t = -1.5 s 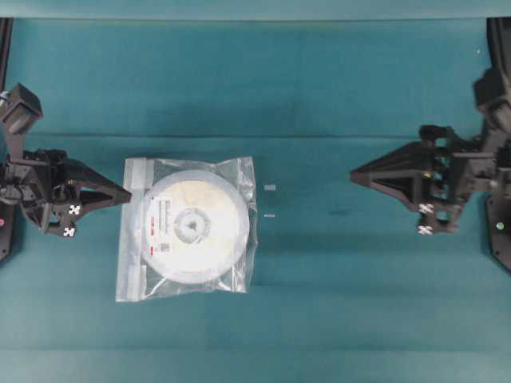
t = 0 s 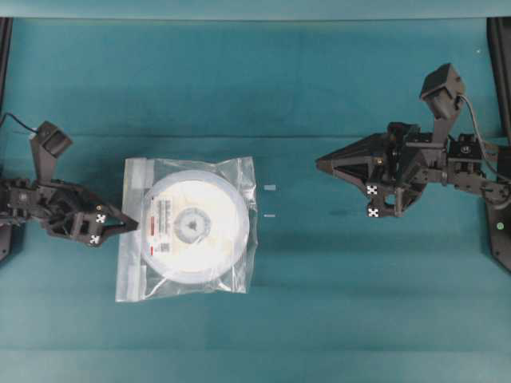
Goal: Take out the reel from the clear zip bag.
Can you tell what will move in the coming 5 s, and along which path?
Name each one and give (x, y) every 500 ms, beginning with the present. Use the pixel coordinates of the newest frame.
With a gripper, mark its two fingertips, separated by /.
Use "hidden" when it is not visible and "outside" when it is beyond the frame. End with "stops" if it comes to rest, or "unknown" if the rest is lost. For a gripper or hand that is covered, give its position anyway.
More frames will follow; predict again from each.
white filament reel: (193, 227) (193, 227) (195, 227) (196, 227) (196, 227) (196, 227) (195, 227) (193, 232) (193, 237) (196, 238) (202, 236)
robot's left gripper: (121, 212)/(138, 230) (129, 213)/(145, 229) (133, 218)/(133, 218) (134, 216)/(134, 216) stops
robot's right gripper: (321, 163)/(325, 156) (319, 168)/(327, 153) (318, 179)/(330, 163) (268, 197)/(295, 178) (242, 215)/(272, 198) (226, 218)/(257, 201) (222, 221)/(253, 206) (212, 222)/(243, 207) (218, 225)/(238, 215) (240, 213)/(242, 212) (243, 212)/(246, 211)

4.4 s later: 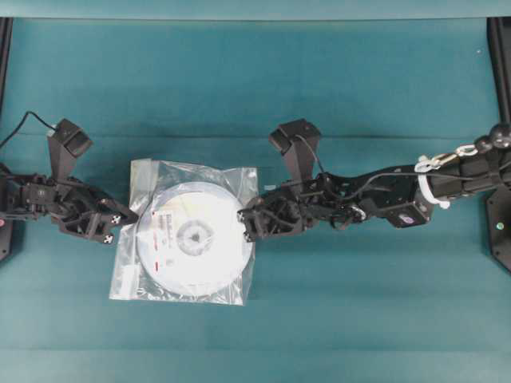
white filament reel: (196, 239) (198, 237) (218, 230) (235, 227) (252, 224) (267, 220) (283, 216) (298, 213) (311, 215) (324, 217) (331, 218)
clear zip bag: (187, 233) (187, 233) (188, 234) (191, 231) (193, 229) (193, 227) stops
robot's right gripper: (238, 214)/(241, 213) (241, 213)/(244, 212) (261, 207)/(263, 206) (284, 203)/(286, 203) (297, 203)/(300, 203) (318, 198)/(320, 198) (331, 195)/(334, 194) (346, 196)/(348, 196) (361, 201)/(364, 201) (375, 203)/(378, 203) (381, 205)/(383, 205)

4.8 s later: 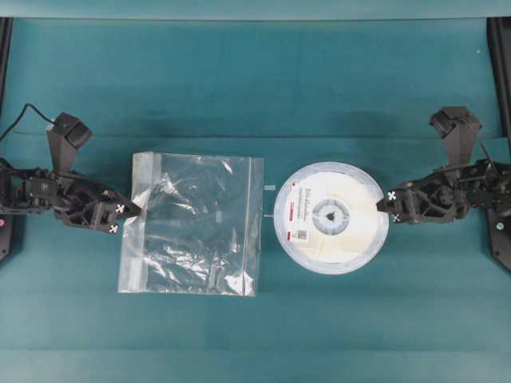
robot's left gripper: (138, 207)/(139, 207) (140, 207)/(140, 207) (140, 207)/(140, 207) (140, 206)/(140, 207) (140, 206)/(141, 207) (133, 196)/(155, 214) (123, 192)/(145, 211) (107, 168)/(119, 199) (95, 165)/(97, 212) (93, 157)/(92, 208) (89, 152)/(87, 206)
robot's right gripper: (381, 205)/(383, 204) (381, 205)/(384, 205) (381, 205)/(383, 204) (365, 207)/(394, 201) (362, 205)/(392, 199) (362, 202)/(391, 196) (367, 200)/(391, 188) (378, 201)/(394, 175) (381, 196)/(389, 150) (404, 195)/(403, 139) (412, 192)/(411, 134)

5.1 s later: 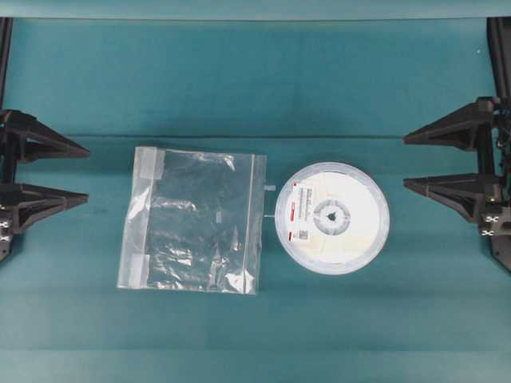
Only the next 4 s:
robot's left gripper: (89, 153)/(87, 207) (89, 153)/(87, 207) (89, 153)/(87, 207) (89, 153)/(87, 207) (89, 153)/(87, 207) (84, 150)/(80, 205) (80, 147)/(76, 205) (79, 147)/(75, 205) unknown
robot's right gripper: (412, 193)/(411, 135) (412, 192)/(411, 135) (412, 193)/(411, 135) (412, 192)/(411, 135) (413, 192)/(412, 134) (420, 190)/(417, 132) (421, 190)/(417, 131) (424, 190)/(419, 129) unknown

